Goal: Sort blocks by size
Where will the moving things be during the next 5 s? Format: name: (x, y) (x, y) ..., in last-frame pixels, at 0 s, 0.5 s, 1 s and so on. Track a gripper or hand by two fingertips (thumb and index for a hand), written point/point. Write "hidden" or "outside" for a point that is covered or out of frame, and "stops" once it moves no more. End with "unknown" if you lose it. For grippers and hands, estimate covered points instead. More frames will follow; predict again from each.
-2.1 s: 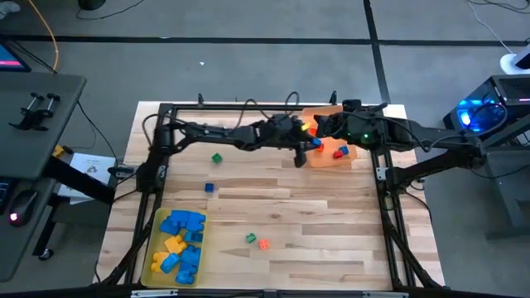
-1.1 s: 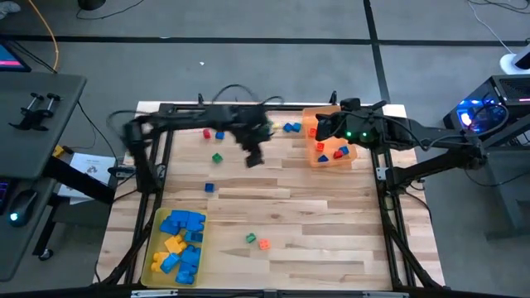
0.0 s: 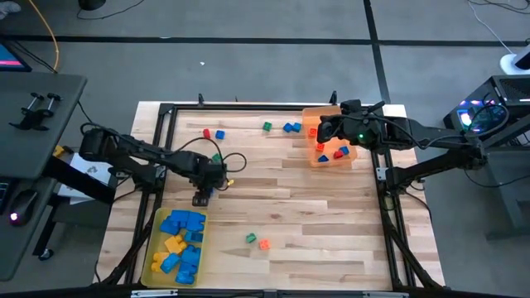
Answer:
dark blue cube: (210, 188) hidden hidden (317, 138) hidden hidden hidden hidden hidden hidden hidden
small green block: (217, 158) (217, 158) (217, 158) (217, 158) (217, 158) (217, 158) hidden hidden hidden (306, 147) (317, 141)
robot's left gripper: (209, 183)/(208, 195) (228, 178)/(228, 182) (291, 134)/(292, 138) (316, 135)/(319, 142) (299, 129)/(305, 140) (233, 126)/(243, 137) (208, 153)/(218, 164) (214, 156)/(222, 166) (229, 150)/(232, 153) (282, 140)/(284, 143) (319, 138)/(322, 143)
robot's right gripper: (321, 117)/(321, 117) (320, 115)/(320, 115) (309, 108)/(309, 108) (310, 106)/(310, 106) (311, 105)/(311, 105) (315, 113)/(315, 113) (315, 113)/(315, 113) (314, 114)/(314, 114) (314, 114)/(314, 114) (305, 111)/(305, 111) (305, 110)/(305, 110)

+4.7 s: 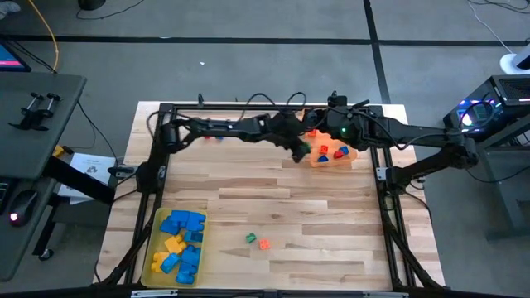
small green block: (306, 147) (316, 140) stops
small blue block: (219, 135) (219, 135) (219, 135) (219, 135) (219, 135) (219, 135) (221, 135) (222, 136) (217, 151) (216, 155) (217, 156)
robot's left gripper: (304, 146)/(306, 149) (317, 128)/(324, 140) (256, 101)/(266, 112) (215, 123)/(228, 131) (214, 129)/(227, 134) (214, 130)/(227, 133) (214, 131)/(227, 134) (218, 130)/(231, 133) (218, 133)/(231, 136) (209, 132)/(222, 138) (209, 153)/(223, 154)
robot's right gripper: (305, 110)/(305, 110) (305, 110)/(305, 110) (306, 107)/(306, 107) (306, 105)/(306, 105) (305, 106)/(305, 106) (305, 107)/(305, 107) (305, 108)/(305, 108) (305, 109)/(305, 109) (306, 111)/(306, 111) (307, 112)/(307, 112) (298, 121)/(298, 121)

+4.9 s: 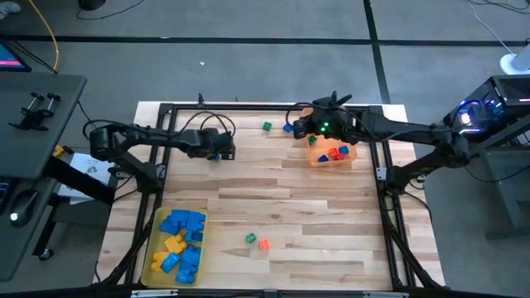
small blue block: (217, 156) hidden hidden (313, 131) (316, 153) stops
robot's left gripper: (210, 151)/(224, 153) (211, 154)/(221, 154) (249, 138)/(251, 138) (310, 127)/(312, 129) (311, 115)/(319, 122) (246, 113)/(255, 120) (200, 137)/(212, 136) (201, 140)/(213, 138) (200, 132)/(212, 129) (206, 134)/(209, 134) (252, 129)/(254, 129)
robot's right gripper: (300, 118)/(300, 118) (295, 123)/(295, 123) (303, 112)/(303, 112) (317, 106)/(317, 106) (317, 105)/(317, 105) (319, 109)/(319, 109) stops

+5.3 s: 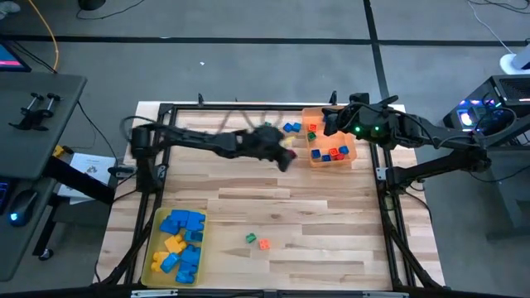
small red block: (292, 155) hidden (323, 144) stops
small green block: (267, 127) hidden (267, 127) (267, 127) (267, 127) (265, 128) (266, 136) (293, 136) (320, 137) hidden (318, 150)
robot's left gripper: (290, 152)/(291, 154) (321, 139)/(325, 144) (287, 114)/(293, 125) (260, 115)/(269, 124) (260, 118)/(270, 124) (264, 124)/(273, 128) (253, 140)/(255, 142) (246, 156)/(248, 159) (314, 136)/(315, 139) (317, 137)/(321, 143) (286, 107)/(293, 115)
robot's right gripper: (323, 109)/(323, 109) (322, 110)/(322, 110) (323, 112)/(323, 112) (319, 114)/(319, 114) (312, 120)/(312, 120) (311, 120)/(311, 120) (311, 121)/(311, 121) (311, 121)/(311, 121) (307, 99)/(307, 99) stops

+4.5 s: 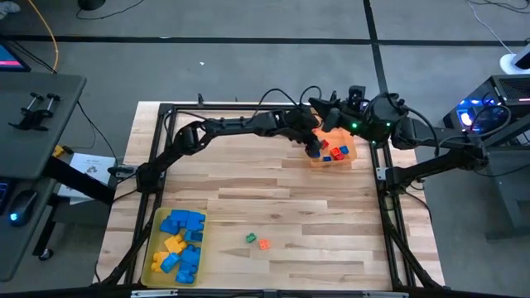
hand on the right: outside outside outside outside outside outside outside outside (318, 296)/(323, 286) (313, 294)/(318, 280) (306, 292)/(311, 272)
robot's left gripper: (317, 137)/(321, 143) (286, 107)/(293, 115) (289, 117)/(289, 117) (297, 126)/(297, 126) (299, 123)/(299, 123) (296, 127)/(296, 127) (289, 113)/(289, 113) (262, 144)/(262, 144) (225, 139)/(225, 139) (223, 143)/(223, 143) (223, 143)/(223, 143)
robot's right gripper: (310, 99)/(310, 99) (310, 100)/(310, 100) (310, 101)/(310, 101) (310, 102)/(310, 102) (310, 105)/(310, 105) (311, 104)/(311, 104) (310, 106)/(310, 106) (296, 112)/(296, 111) (291, 119)/(291, 119) (298, 118)/(298, 118) (297, 121)/(297, 121)

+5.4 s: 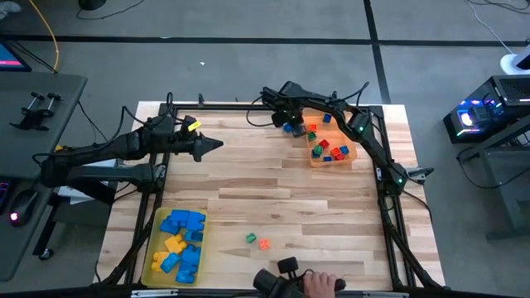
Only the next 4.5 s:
small blue block: (287, 127) (280, 132) (277, 139) (277, 152) (278, 166) (278, 166) (278, 166) (275, 170) (271, 176) (271, 176)
small teal-blue block: hidden (288, 143) (288, 143) (288, 143) (288, 143) (288, 143) (287, 147) (279, 160) (273, 166) (273, 166)
hand on the right: (303, 294)/(307, 275) (291, 294)/(294, 276) (285, 296)/(288, 283) (288, 296)/(292, 290) (296, 296)/(300, 292) (302, 296)/(307, 289) (303, 296)/(308, 294) outside outside outside
robot's right gripper: (297, 125)/(297, 125) (276, 127)/(276, 127) (277, 127)/(277, 127) (276, 152)/(276, 152) (281, 127)/(281, 127) (285, 132)/(285, 132) (290, 137)/(290, 137) (288, 165)/(288, 165) (288, 162)/(288, 162) (266, 167)/(267, 166)

